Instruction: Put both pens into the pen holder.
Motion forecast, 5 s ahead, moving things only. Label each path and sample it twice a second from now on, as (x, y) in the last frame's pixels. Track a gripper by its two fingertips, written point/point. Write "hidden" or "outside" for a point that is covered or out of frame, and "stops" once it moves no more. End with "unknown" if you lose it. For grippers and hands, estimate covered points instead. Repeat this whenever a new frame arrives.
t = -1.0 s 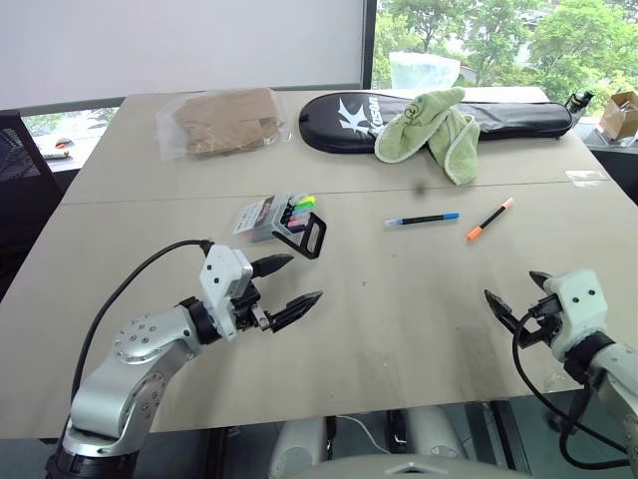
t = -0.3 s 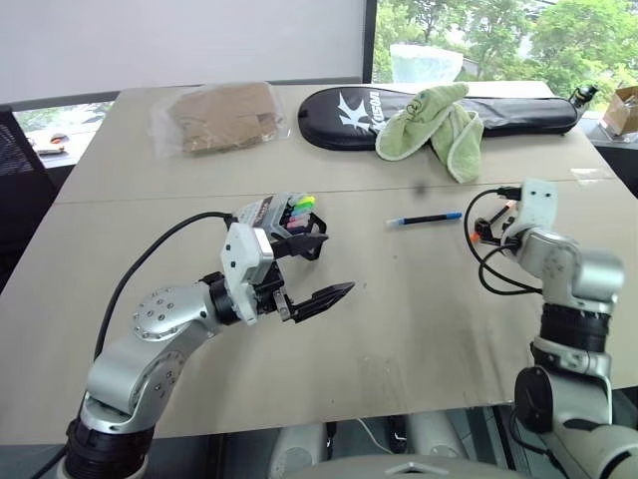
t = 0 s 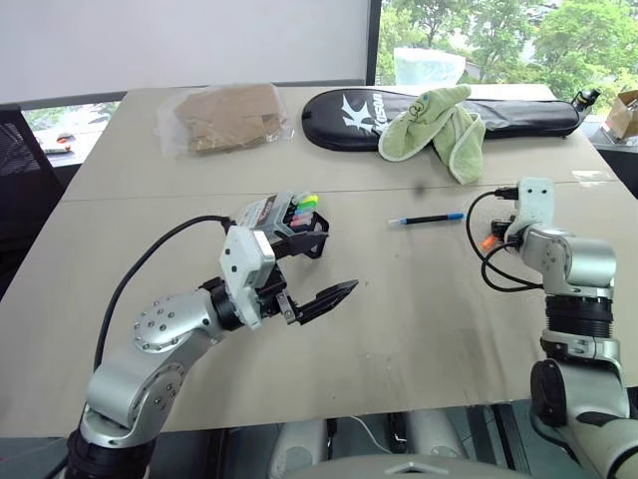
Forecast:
black pen with orange ends: (503, 225) (504, 229) (501, 229) (477, 213) (450, 194) (401, 217) (309, 143) (298, 178) (302, 189) (260, 220) hidden
left gripper: (329, 235)/(359, 281) (342, 209)/(373, 242) (350, 219)/(376, 262) (364, 210)/(392, 239) (380, 202)/(409, 206) (407, 181)/(418, 182) (326, 106)/(333, 110) (320, 154)/(325, 161) (328, 176)/(332, 184) (331, 143)/(348, 184) (332, 207)/(359, 247)
right gripper: (492, 227)/(516, 225) (508, 249)/(538, 244) (480, 226)/(513, 230) (464, 221)/(485, 222) (448, 214)/(456, 210) (403, 242)/(411, 235) (398, 252)/(431, 220) (396, 260)/(428, 226) (399, 259)/(434, 229) (420, 258)/(449, 226) (431, 225)/(449, 196)

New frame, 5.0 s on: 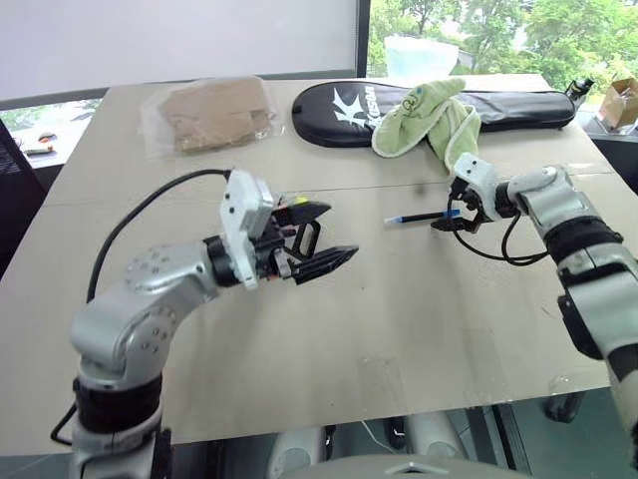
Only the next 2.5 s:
black pen with blue ends: (423, 219) (406, 227) (382, 232) (359, 223) (304, 170) (291, 178)
left gripper: (332, 207)/(359, 247) (352, 213)/(380, 234) (383, 219)/(402, 223) (379, 194)/(387, 198) (331, 145)/(336, 151) (321, 165)/(325, 172)
right gripper: (431, 225)/(449, 196) (411, 242)/(423, 226) (384, 255)/(390, 247) (377, 262)/(388, 250) (392, 266)/(416, 238) (395, 279)/(421, 250)

